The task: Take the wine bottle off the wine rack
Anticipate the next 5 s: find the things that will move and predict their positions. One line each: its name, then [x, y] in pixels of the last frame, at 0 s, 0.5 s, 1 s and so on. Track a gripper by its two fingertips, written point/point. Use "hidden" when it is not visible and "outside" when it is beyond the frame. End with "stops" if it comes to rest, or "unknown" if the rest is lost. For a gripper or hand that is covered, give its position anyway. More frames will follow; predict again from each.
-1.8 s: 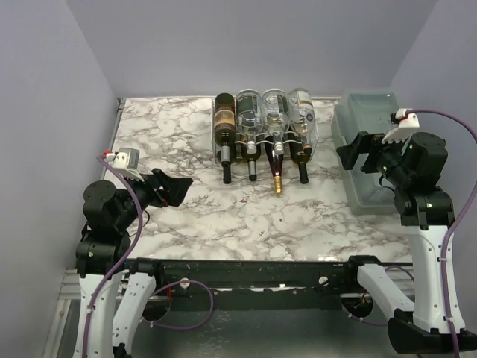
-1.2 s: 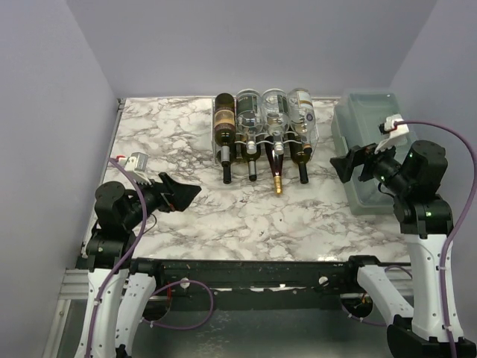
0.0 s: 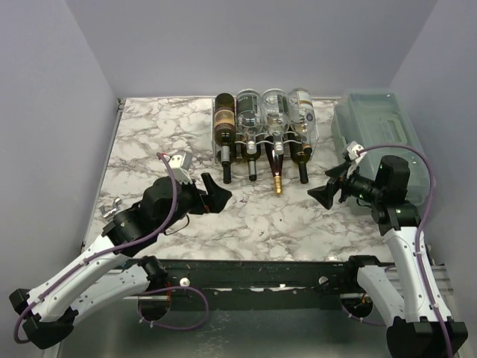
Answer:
robot's left gripper: [206, 192]/[230, 193] [209, 189]/[235, 182] [206, 181]/[235, 173] [207, 152]/[234, 153] [215, 148]/[237, 149] [219, 150]/[237, 150] [220, 151]/[234, 151] [221, 153]/[234, 153] [224, 154]/[231, 154] [221, 154]/[229, 154] [216, 149]/[223, 148]

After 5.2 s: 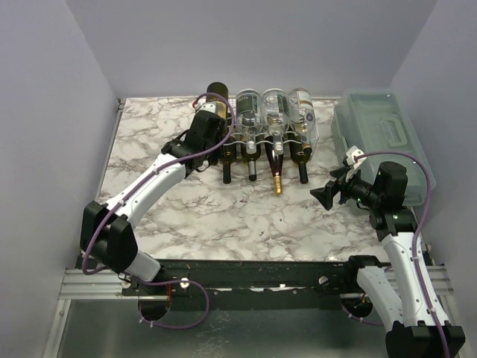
green wine bottle with brown label: [215, 117] [215, 132] [219, 149] [243, 172] [261, 194] [273, 211] [287, 220] [293, 224] [296, 226] stops
robot's left gripper: [213, 149]/[221, 149] [206, 160]/[214, 160] [211, 187]/[217, 189] [229, 210]/[235, 213] [240, 228]/[246, 231] [250, 241]/[255, 244] [261, 246]/[266, 249] [270, 246]/[275, 249] [273, 247]/[279, 249] [275, 248]/[280, 250] [275, 247]/[283, 250]
robot's right gripper: [311, 190]/[330, 173] [311, 190]/[330, 172] [311, 193]/[329, 175] [312, 199]/[325, 174] [316, 213]/[323, 182] [316, 223]/[318, 189] [313, 228]/[309, 197] [307, 235]/[298, 205] [296, 242]/[285, 214] [296, 241]/[286, 216] [295, 242]/[286, 220]

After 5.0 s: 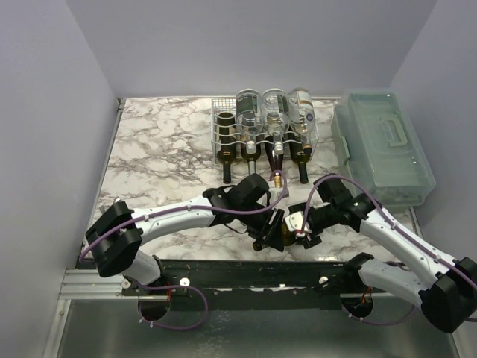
green wine bottle with brown label: [297, 230] [297, 231] [297, 231] [294, 226] [294, 222] [294, 220] [294, 220] [294, 220] [294, 220] [294, 222] [286, 225]
robot's left gripper: [275, 246]/[284, 250] [273, 237]/[288, 246] [261, 221]/[274, 235] [245, 205]/[255, 227] [240, 200]/[250, 222] [254, 192]/[266, 218] [269, 188]/[281, 214] [279, 191]/[287, 210] [284, 196]/[288, 207] [285, 198]/[287, 205] [281, 202]/[284, 208]
robot's right gripper: [295, 242]/[287, 220] [294, 245]/[286, 222] [293, 244]/[287, 221] [289, 238]/[285, 216] [288, 233]/[285, 212] [288, 232]/[285, 211] [288, 232]/[285, 211] [288, 232]/[285, 210] [288, 232]/[285, 211] [289, 233]/[285, 212] [290, 235]/[286, 208]

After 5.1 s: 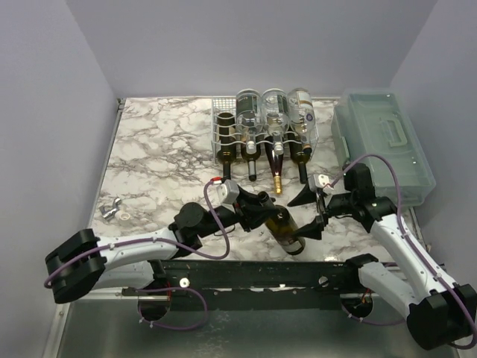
green wine bottle with brown label: [282, 225] [252, 210] [219, 192] [195, 174] [192, 144] [192, 116] [193, 102] stops
robot's left gripper: [276, 200]/[279, 207] [243, 190]/[248, 195] [205, 163]/[212, 166] [187, 144]/[194, 145] [180, 114]/[187, 114] [182, 84]/[189, 85] [182, 75]/[188, 75] [183, 74]/[190, 74] [183, 75]/[191, 75] [170, 68]/[196, 68] [160, 79]/[187, 75]
robot's right gripper: [291, 233]/[288, 205] [295, 227]/[294, 198] [295, 217]/[298, 191] [295, 213]/[302, 187] stops

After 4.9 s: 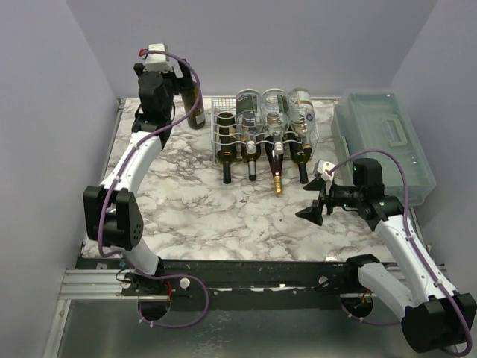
robot's left gripper: [158, 70]/[186, 68] [174, 111]/[196, 105] [170, 155]/[194, 153] [166, 162]/[191, 164] stops
robot's right gripper: [296, 213]/[304, 188] [297, 213]/[305, 188] [296, 206]/[305, 183] [296, 163]/[312, 147] [298, 142]/[320, 135] [295, 141]/[314, 139] [293, 139]/[309, 138] [294, 140]/[307, 139] [296, 140]/[307, 140] [299, 142]/[309, 142] [303, 147]/[313, 147]

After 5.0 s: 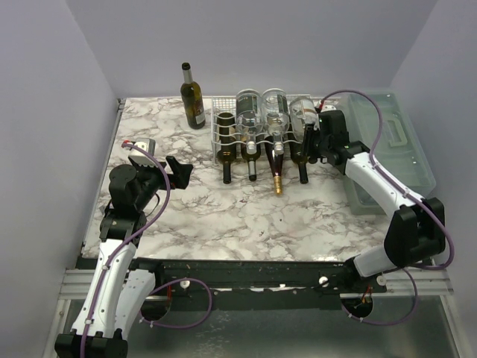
clear bottle with white and gold label: [305, 124] [309, 124] [303, 127] [294, 141] [286, 159] [279, 178] [281, 194] [284, 211] [285, 220] hidden hidden
robot's left gripper: [167, 162]/[192, 165] [167, 162]/[192, 165] [172, 161]/[196, 166] [179, 161]/[201, 169] stops
robot's right gripper: [303, 147]/[313, 147] [307, 149]/[317, 149] [307, 152]/[317, 150] [303, 170]/[311, 165] [302, 186]/[308, 177] [310, 194]/[311, 183] [320, 192]/[317, 180] [320, 192]/[313, 182] [304, 204]/[293, 197] [294, 200]/[284, 193] [294, 202]/[277, 191]

